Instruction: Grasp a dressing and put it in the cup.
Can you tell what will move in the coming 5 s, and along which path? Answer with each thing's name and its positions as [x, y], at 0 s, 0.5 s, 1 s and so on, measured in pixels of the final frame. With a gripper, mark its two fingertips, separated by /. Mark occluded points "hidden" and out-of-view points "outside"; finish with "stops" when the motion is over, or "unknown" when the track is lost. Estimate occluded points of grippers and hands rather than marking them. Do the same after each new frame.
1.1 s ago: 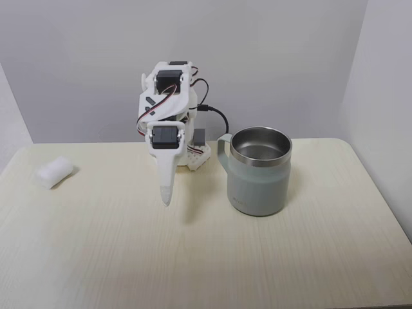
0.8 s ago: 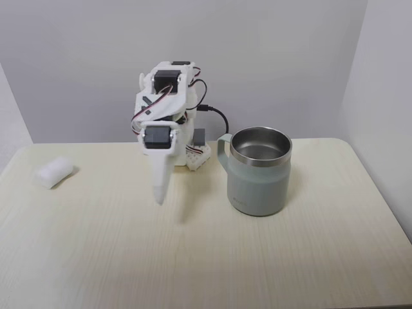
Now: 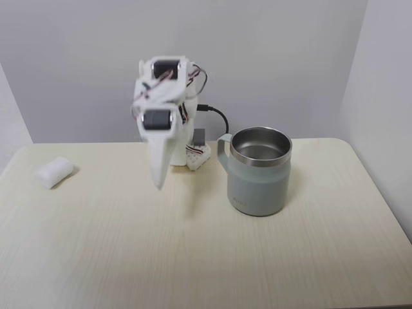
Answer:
white gauze roll: [55, 173] [55, 173] [55, 173] [55, 173] [55, 173] [54, 171] [51, 168] [52, 153] [46, 130] [51, 120] [154, 131]
white robot gripper: [159, 189]/[160, 185] [120, 100]/[124, 98] [75, 104]/[80, 99] [63, 129]/[68, 121] [52, 155]/[57, 144] [48, 171]/[53, 158] [52, 175]/[55, 162] [54, 165]/[56, 152] [46, 144]/[52, 131] [50, 136]/[56, 123] [163, 140]/[149, 133]

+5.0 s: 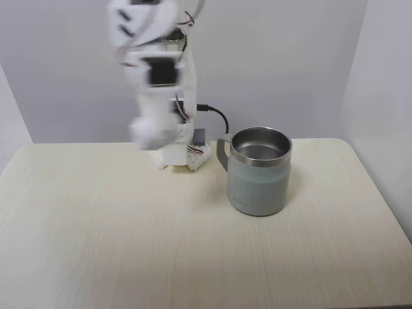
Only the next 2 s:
white gauze roll: [154, 131] [243, 111] [261, 120] [267, 127] hidden
white robot gripper: [163, 140]/[149, 133] [256, 120]/[235, 118] [274, 125]/[251, 127] [287, 129]/[256, 132] [295, 127]/[257, 130]

